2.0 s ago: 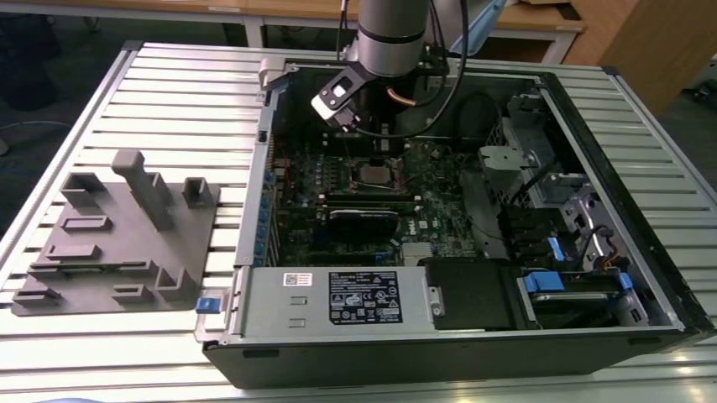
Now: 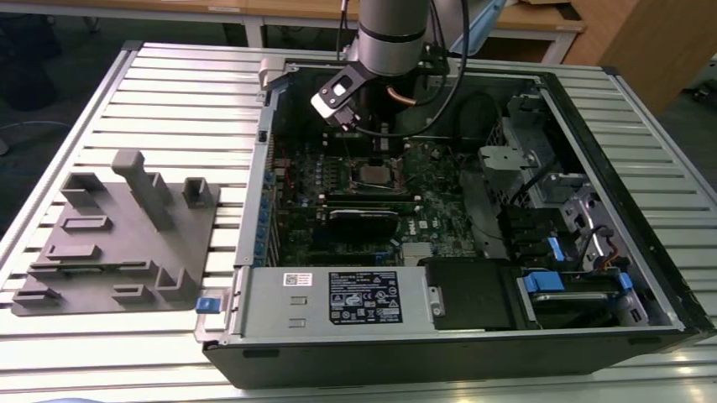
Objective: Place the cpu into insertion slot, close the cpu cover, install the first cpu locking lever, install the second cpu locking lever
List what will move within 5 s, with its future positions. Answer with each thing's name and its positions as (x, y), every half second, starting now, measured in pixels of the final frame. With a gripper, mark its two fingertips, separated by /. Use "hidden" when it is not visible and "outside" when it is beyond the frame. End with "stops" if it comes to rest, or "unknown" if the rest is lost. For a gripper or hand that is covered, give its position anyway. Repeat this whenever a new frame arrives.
metal CPU socket cover: (375, 158) (375, 159) (375, 159) (375, 160) (375, 162) (375, 165) (375, 173) stops

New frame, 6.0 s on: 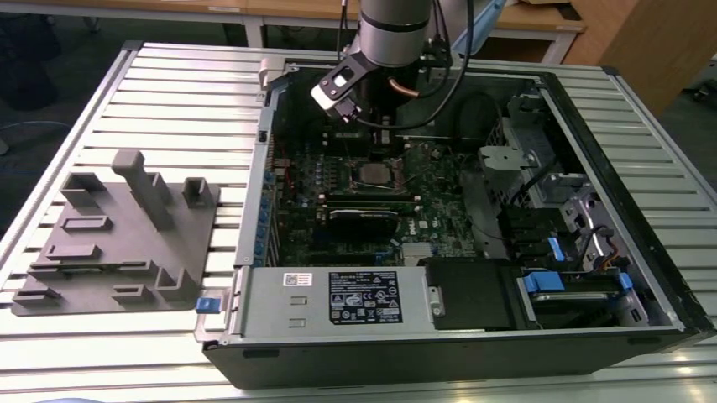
gripper: (378, 168)/(378, 168) (378, 167)/(378, 167) (378, 166)/(378, 166) (378, 166)/(378, 166) (378, 165)/(378, 165) (379, 163)/(379, 162) (379, 159)/(379, 158) stops

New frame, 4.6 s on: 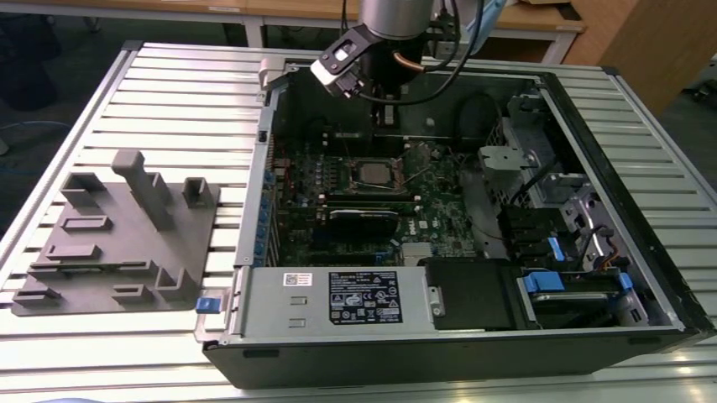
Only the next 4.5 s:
gripper: (380, 154)/(380, 153) (381, 154)/(381, 153) (385, 154)/(385, 153) (390, 154)/(390, 153) (392, 154)/(392, 153) (392, 154)/(392, 153) (394, 154)/(394, 153) (395, 154)/(395, 153) (397, 154)/(397, 153) (401, 154)/(401, 153)

